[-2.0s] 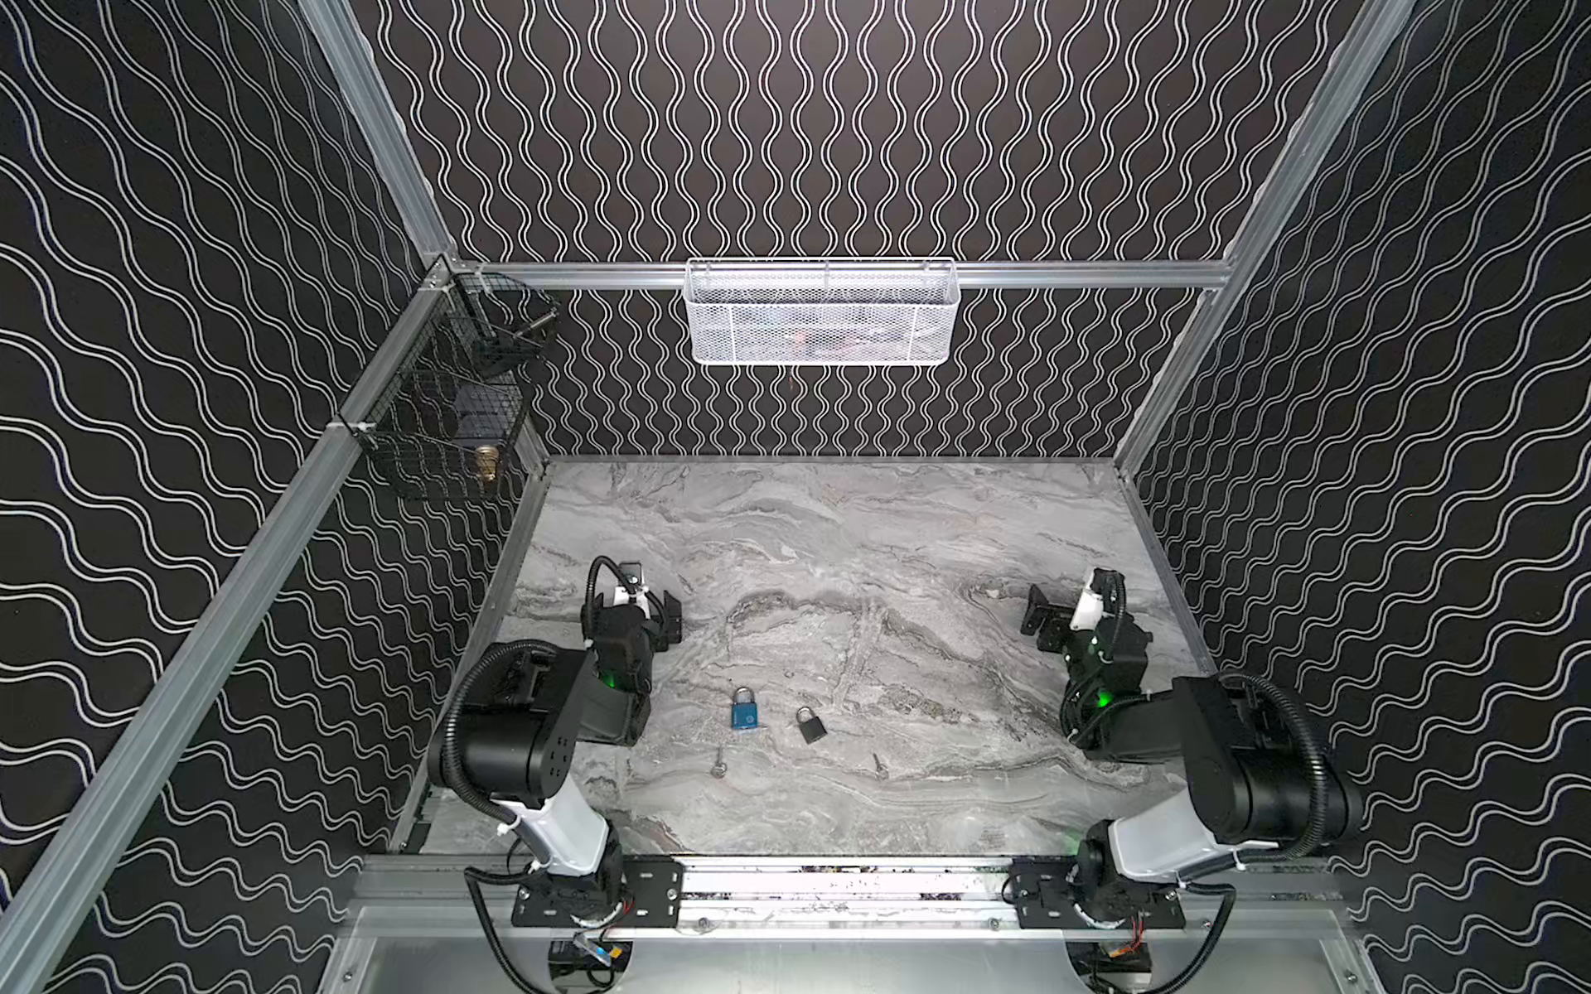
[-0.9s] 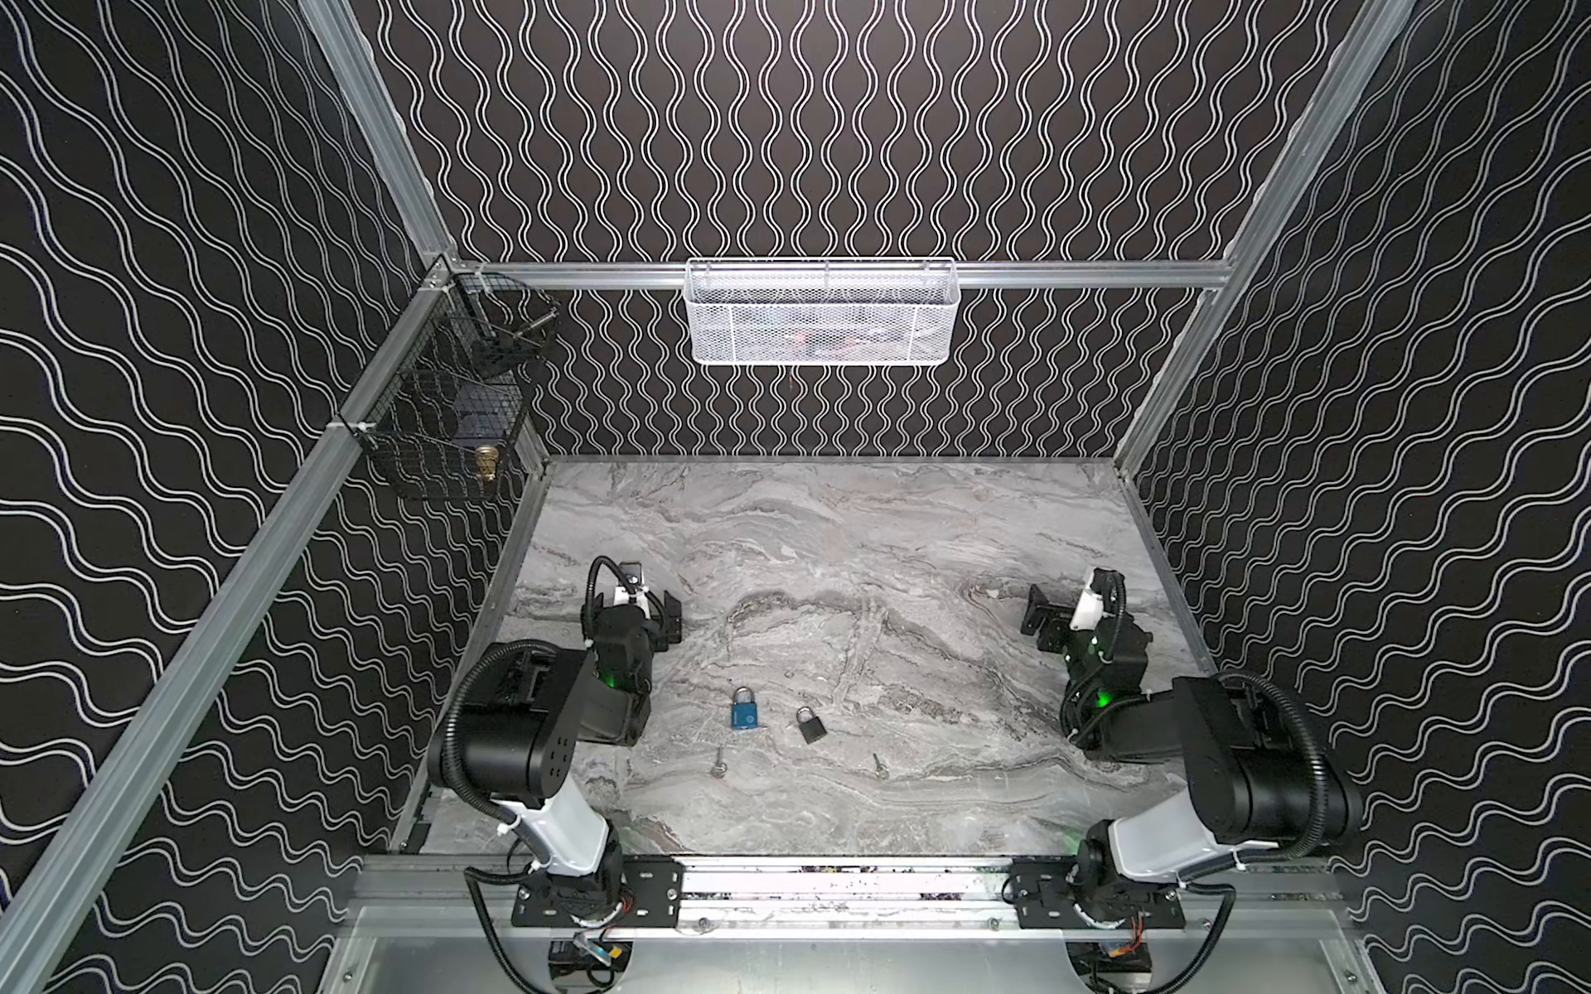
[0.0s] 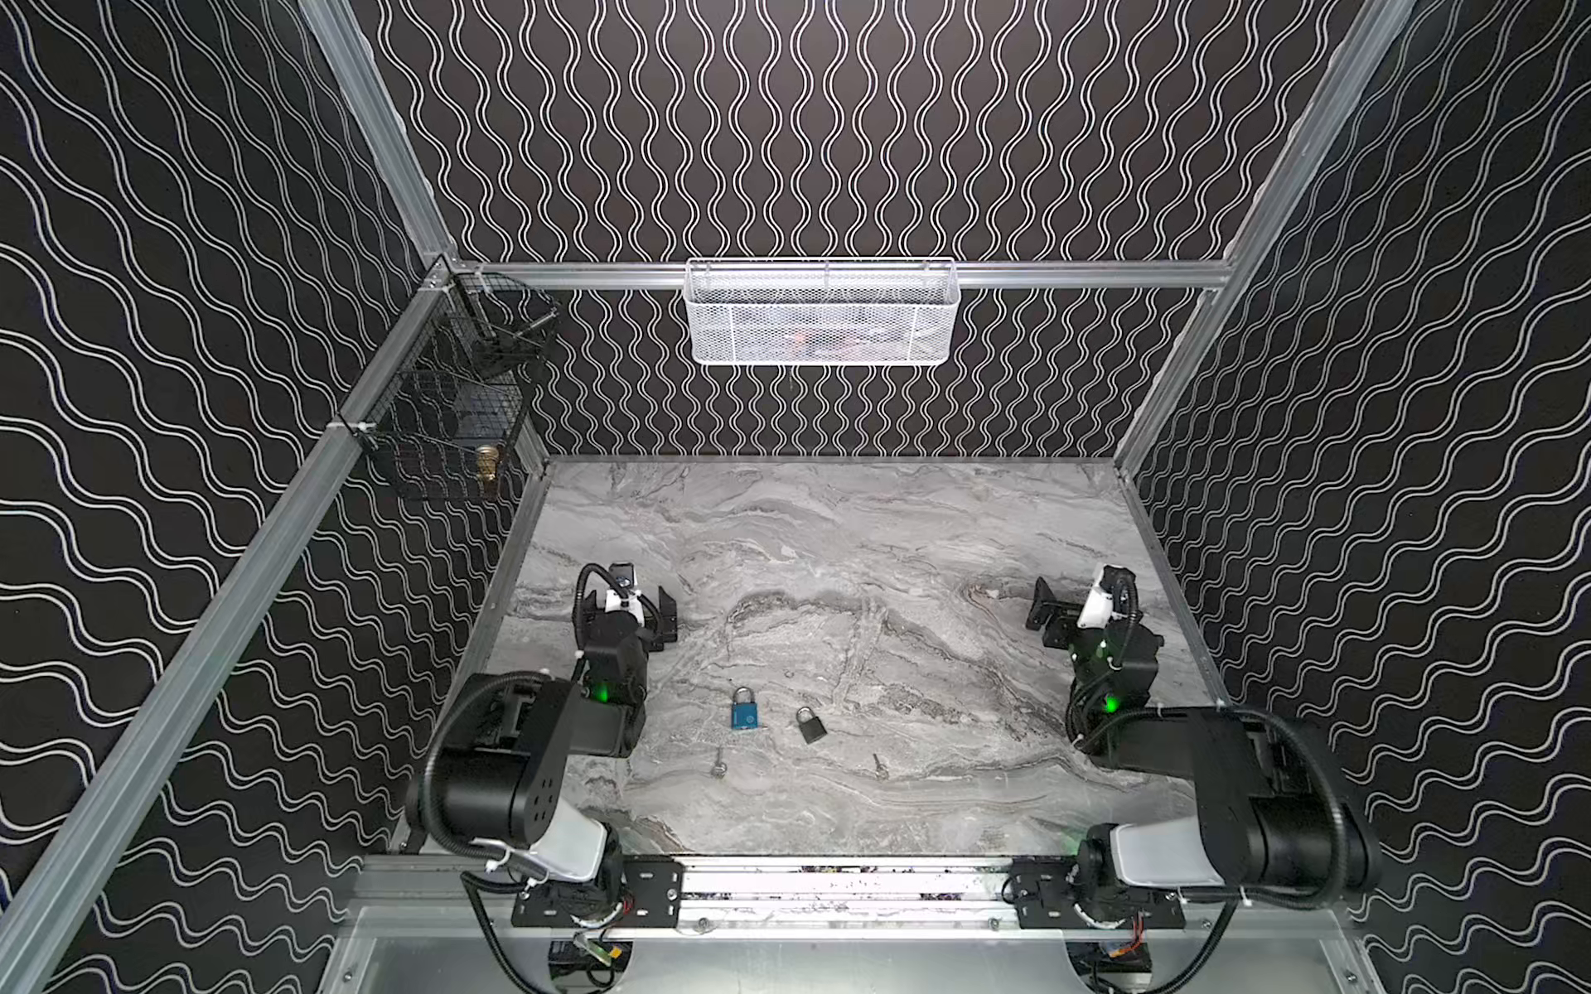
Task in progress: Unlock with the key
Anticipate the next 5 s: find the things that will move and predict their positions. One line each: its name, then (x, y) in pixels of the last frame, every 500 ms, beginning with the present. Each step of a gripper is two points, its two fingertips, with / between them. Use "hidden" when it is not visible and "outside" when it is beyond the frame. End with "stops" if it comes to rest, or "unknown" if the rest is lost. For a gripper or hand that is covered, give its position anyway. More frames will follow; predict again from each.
robot's left gripper: (597, 595)/(658, 590) (577, 574)/(643, 564) (590, 602)/(645, 575) (640, 615)/(689, 590) (714, 643)/(765, 633) (753, 675)/(805, 673) (763, 694)/(816, 690) (757, 703)/(811, 698) (747, 710)/(802, 705) stops
robot's right gripper: (1040, 580)/(1102, 588) (1049, 547)/(1106, 561) (1057, 562)/(1096, 596) (1004, 574)/(1045, 603) (934, 620)/(986, 633) (901, 692)/(950, 690) (882, 747)/(920, 741) (870, 768)/(899, 762) (872, 770)/(891, 767) stops

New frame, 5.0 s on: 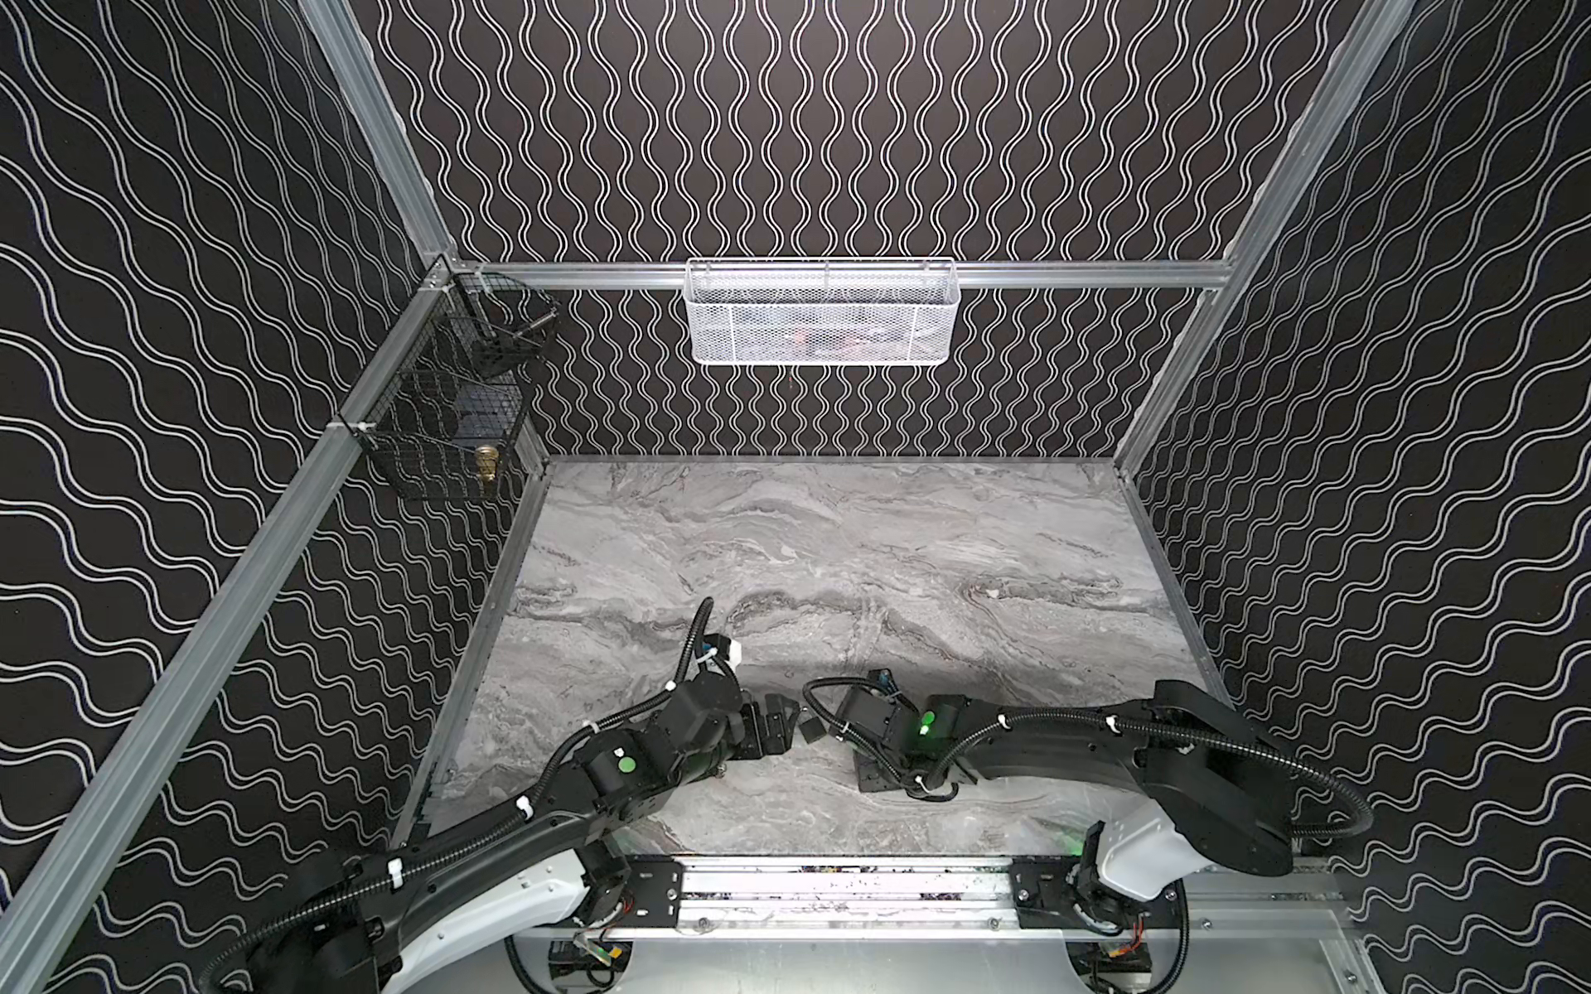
robot's left gripper: (742, 714)/(797, 708) (750, 710)/(805, 704) (755, 708)/(809, 703) (757, 708)/(812, 703) (758, 707)/(812, 701) (758, 707)/(813, 701) (766, 698)/(818, 686) (755, 664)/(807, 660) (755, 633)/(802, 661) (796, 625)/(829, 664) (827, 613)/(850, 646)
robot's right gripper: (870, 766)/(884, 764) (881, 767)/(890, 765) (886, 771)/(898, 770) (887, 774)/(897, 773) (888, 769)/(893, 769) (892, 766)/(894, 766) (888, 746)/(888, 746) (858, 694)/(859, 694) (832, 634)/(832, 634) (839, 615)/(839, 615) (837, 613)/(837, 613)

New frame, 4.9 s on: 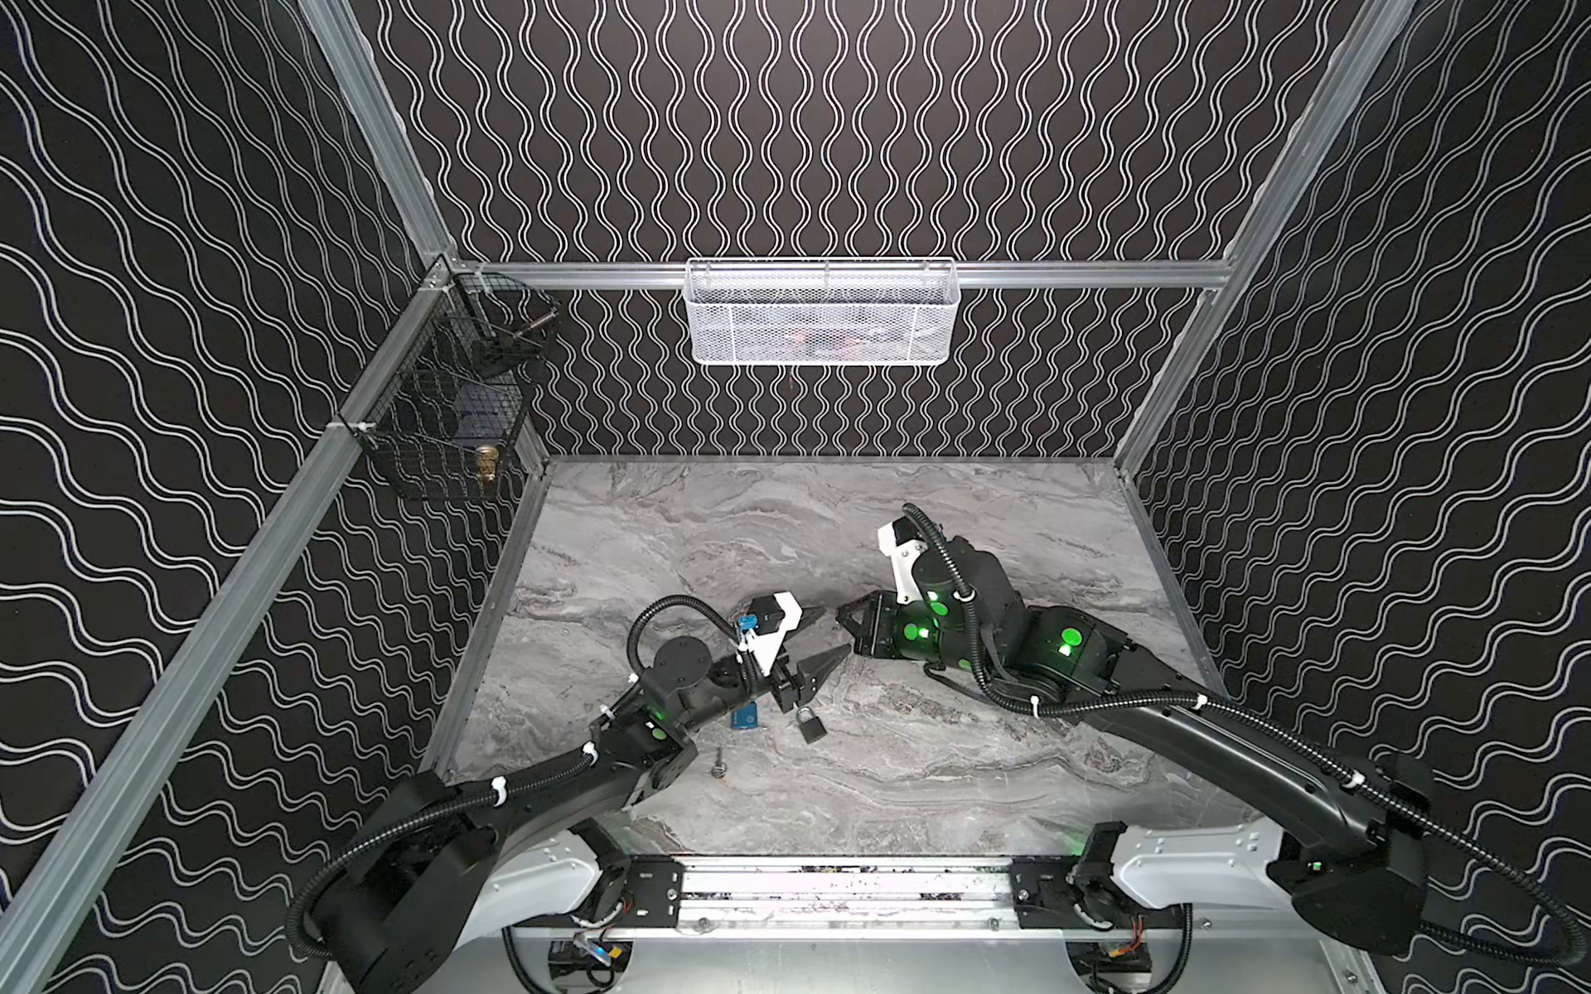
small silver key: hidden hidden hidden (848, 604) (845, 602) (843, 610) (835, 614) (835, 614) (835, 611) (842, 584) (832, 566)
robot's left gripper: (824, 612)/(848, 647) (837, 620)/(848, 639) (845, 631)/(846, 632) (845, 632)/(845, 632) (845, 626)/(845, 626) (852, 625)/(852, 625) (853, 626)/(853, 626) (854, 627)/(854, 627) (856, 628)/(856, 628) (824, 604)/(847, 636) (782, 559)/(797, 550)
robot's right gripper: (838, 612)/(838, 612) (834, 610)/(834, 610) (834, 610)/(835, 610) (845, 598)/(850, 598) (851, 589)/(865, 584) (841, 608)/(852, 595) (836, 611)/(840, 603) (837, 609)/(838, 606) (840, 605)/(840, 604) (849, 579)/(849, 578) (836, 555)/(836, 555)

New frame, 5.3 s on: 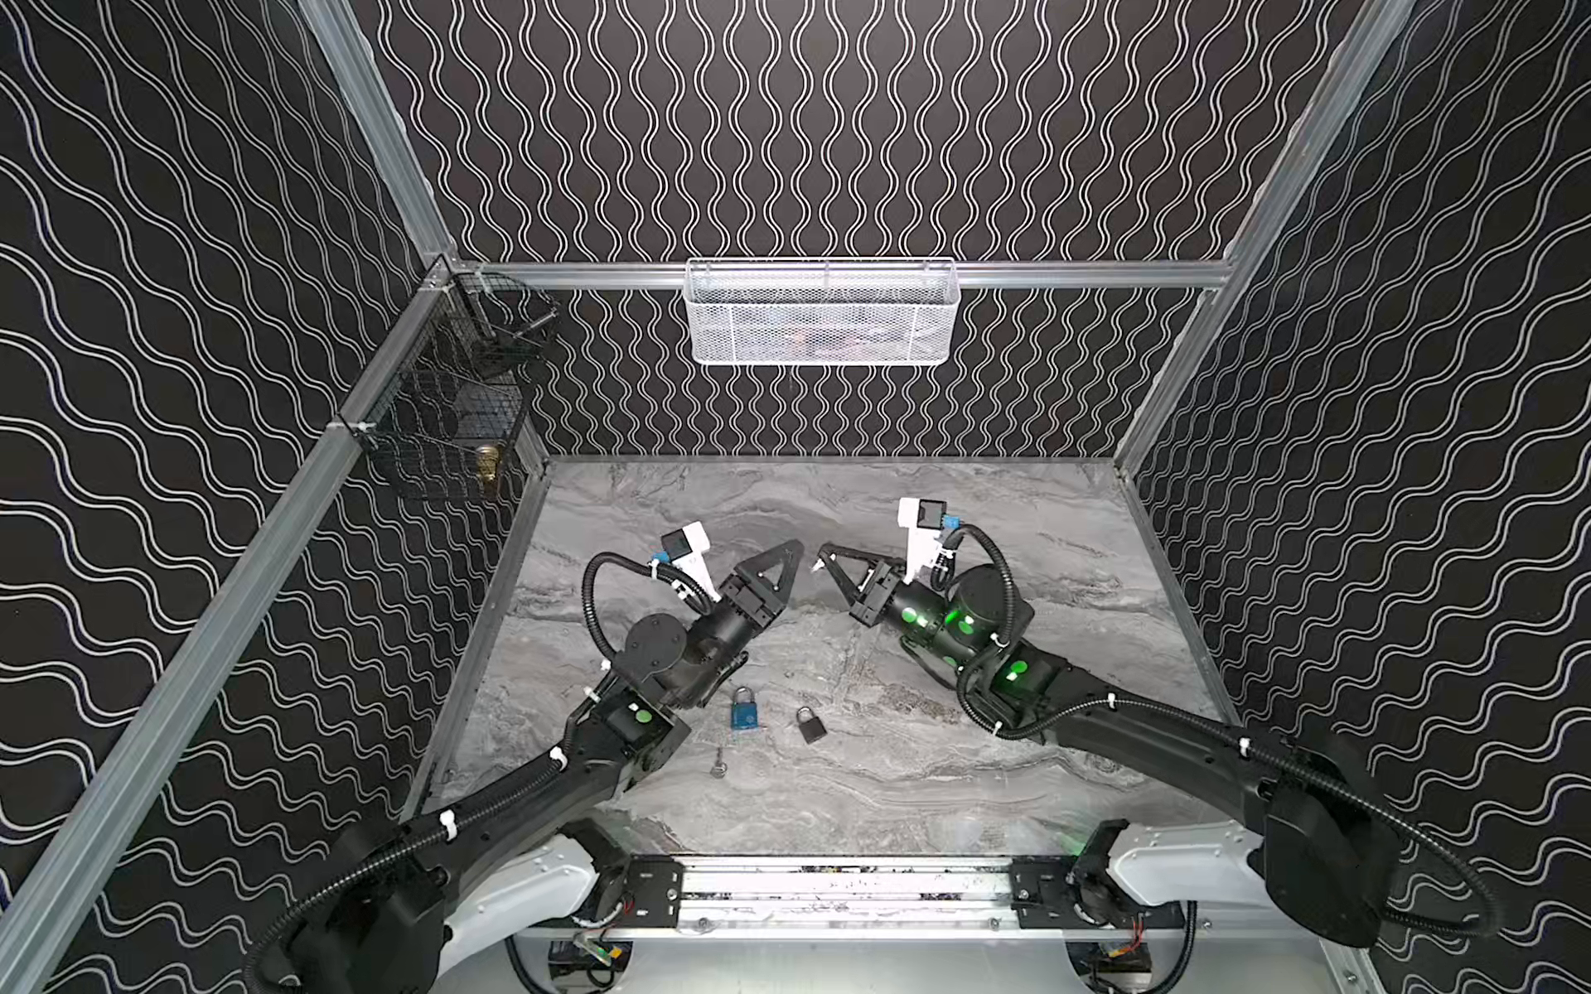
small silver key: (818, 562) (808, 552) (809, 551) (814, 557) (823, 589) (828, 615) (833, 624) stops
robot's left gripper: (791, 555)/(798, 544) (797, 553)/(798, 548) (797, 548)/(797, 547) (808, 551)/(808, 551) (816, 582)/(816, 582) (822, 614)/(822, 614) (828, 616)/(828, 616) (832, 616)/(832, 616) (834, 619)/(834, 619) (835, 616)/(835, 616) (828, 604)/(845, 614)
robot's right gripper: (821, 551)/(821, 551) (810, 544)/(811, 544) (814, 541)/(814, 541) (813, 542)/(823, 541) (849, 555)/(866, 549) (838, 625)/(850, 611) (833, 645)/(839, 632) (832, 642)/(834, 634) (839, 645)/(840, 638) stops

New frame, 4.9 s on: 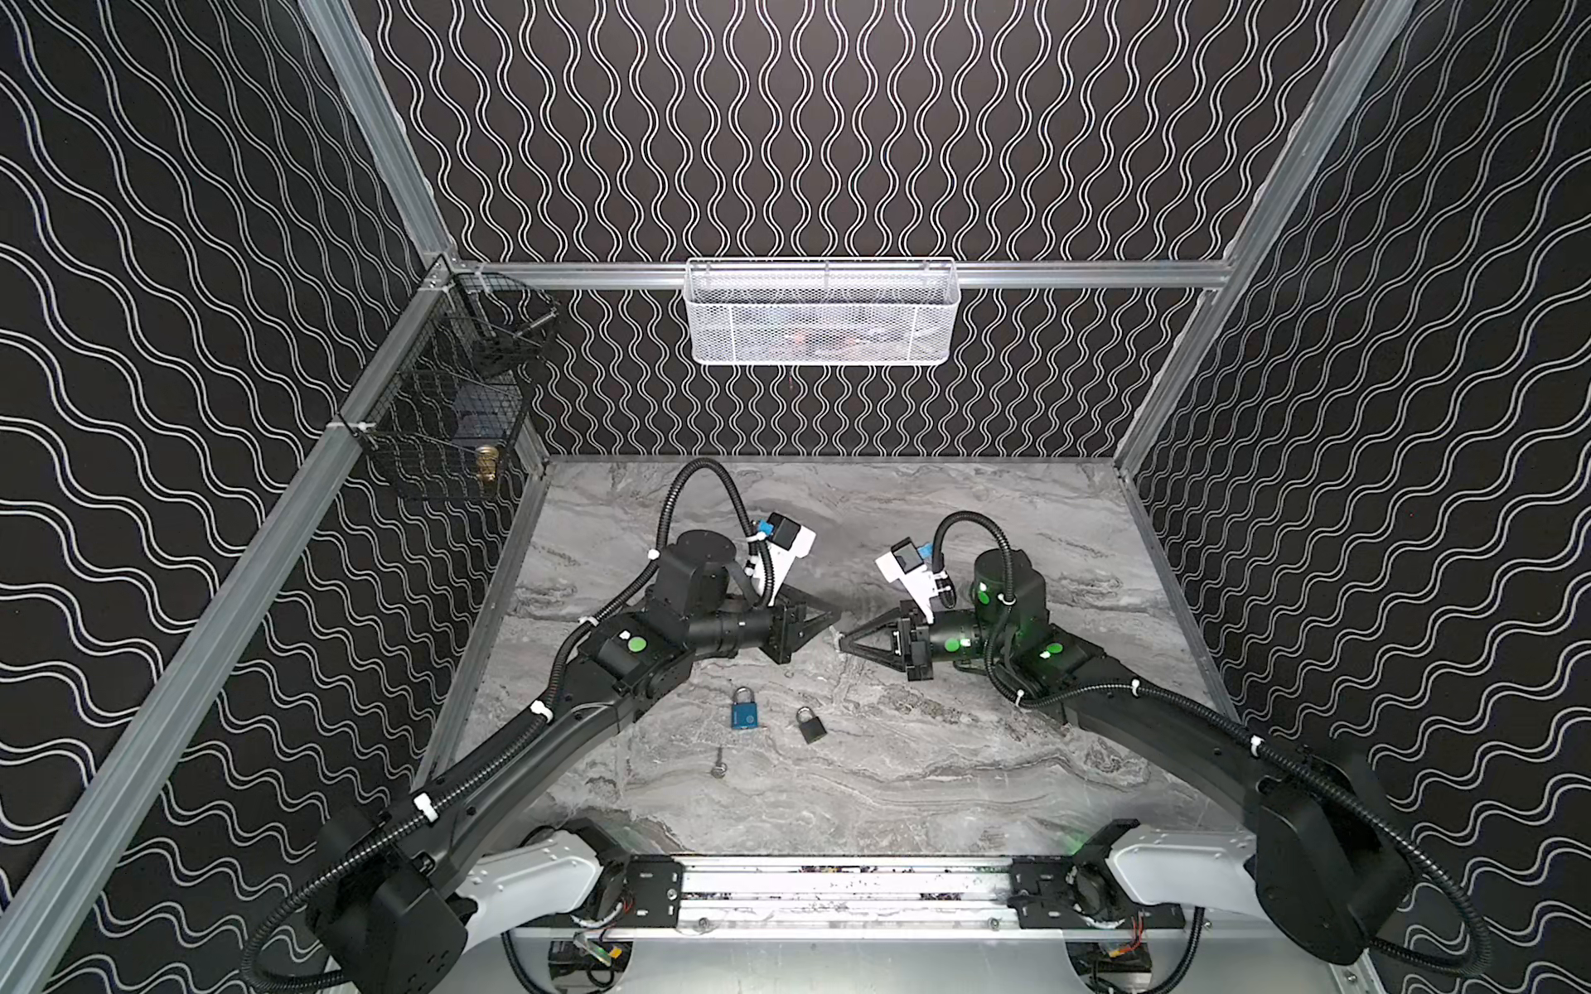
small silver key: (838, 631) (850, 641) (867, 682) (879, 690) (894, 688) (898, 688) (900, 688) (900, 688) (900, 686) (898, 685) (877, 699)
robot's left gripper: (837, 612)/(838, 612) (803, 600)/(835, 605) (796, 700)/(841, 693) (794, 743)/(836, 733) (802, 740)/(842, 732) (805, 732)/(842, 727) (801, 735)/(837, 731) (801, 732)/(829, 728) (803, 729)/(826, 726) (813, 724)/(832, 721) (807, 686)/(826, 679)
robot's right gripper: (841, 642)/(841, 641) (857, 649)/(858, 649) (876, 691)/(876, 691) (886, 691)/(886, 691) (899, 685)/(899, 685) (902, 689)/(903, 689) (905, 683)/(905, 683) (905, 683)/(905, 683) (905, 681)/(905, 681) (905, 675)/(905, 675) (881, 705)/(881, 705)

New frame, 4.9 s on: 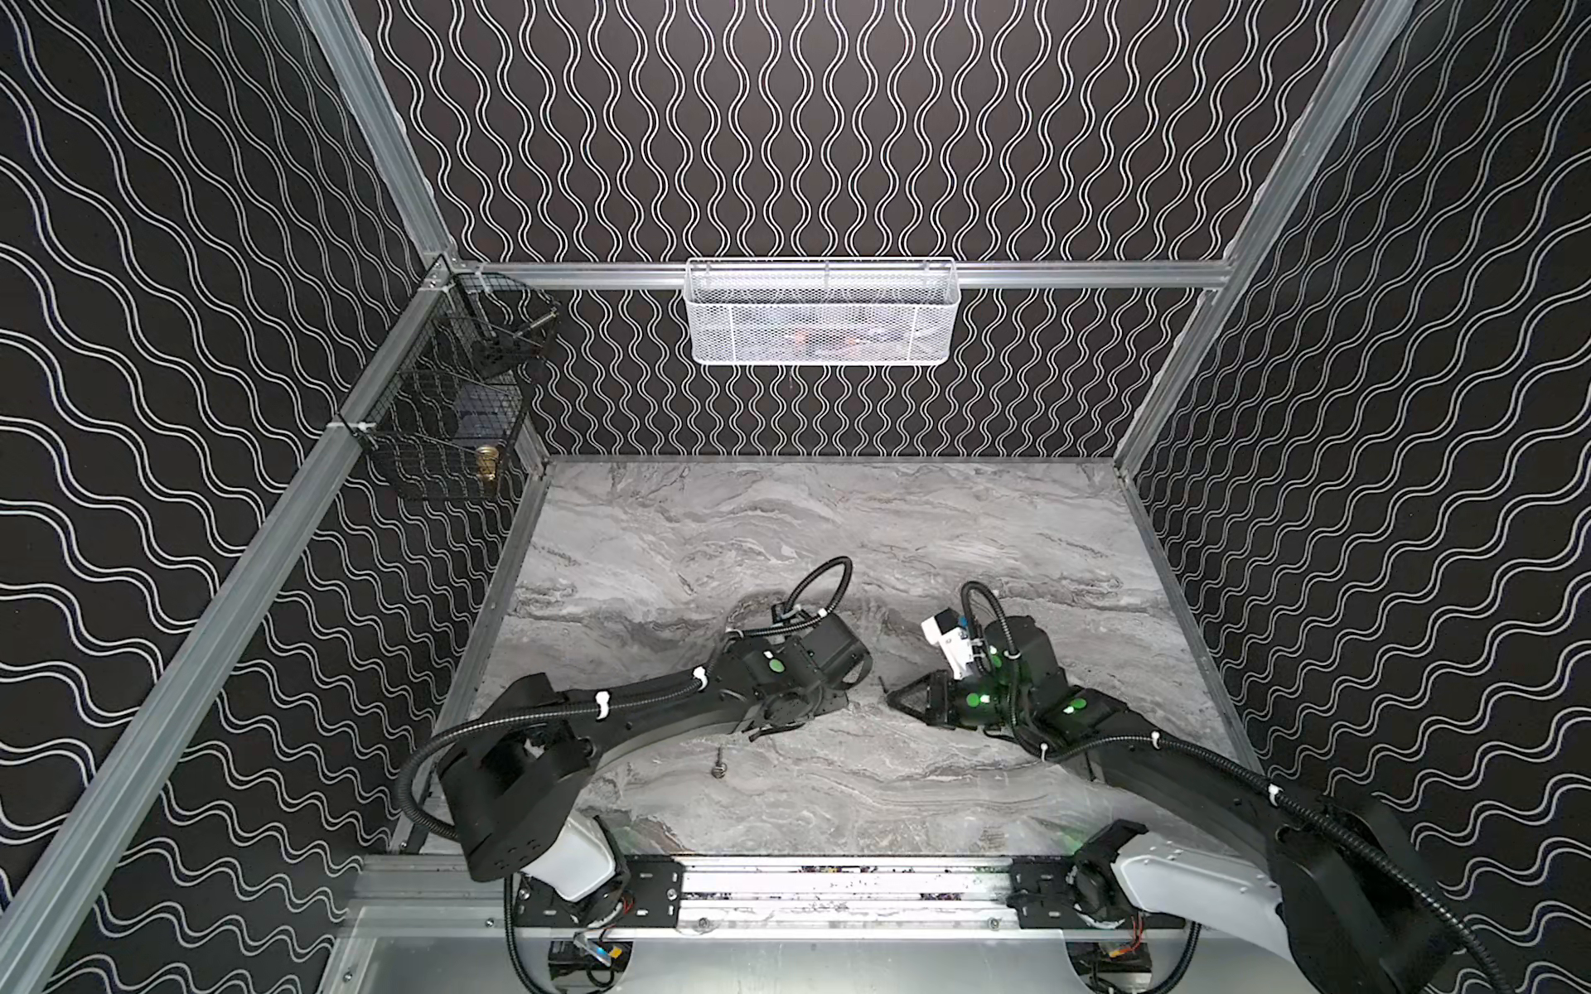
small silver key: (883, 696) (838, 721) (828, 708) (825, 698) (820, 693) (822, 691) (825, 683) (825, 675) (827, 669) (828, 660) (828, 656)
robot's left gripper: (807, 693)/(825, 686) (809, 670)/(827, 662) (807, 670)/(824, 661) (808, 670)/(825, 661) (806, 668)/(823, 659) (806, 671)/(823, 661) (815, 668)/(831, 656) (817, 662)/(833, 650) (823, 653)/(839, 641) (815, 642)/(831, 630) (816, 639)/(832, 627)
robot's right gripper: (888, 699)/(889, 699) (841, 721)/(842, 721) (832, 710)/(832, 710) (829, 703)/(829, 703) (827, 694)/(827, 694) (831, 691)/(831, 691) (831, 679)/(831, 679) (830, 670)/(831, 670) (836, 668)/(843, 669) (837, 660)/(844, 662) (836, 655)/(839, 656)

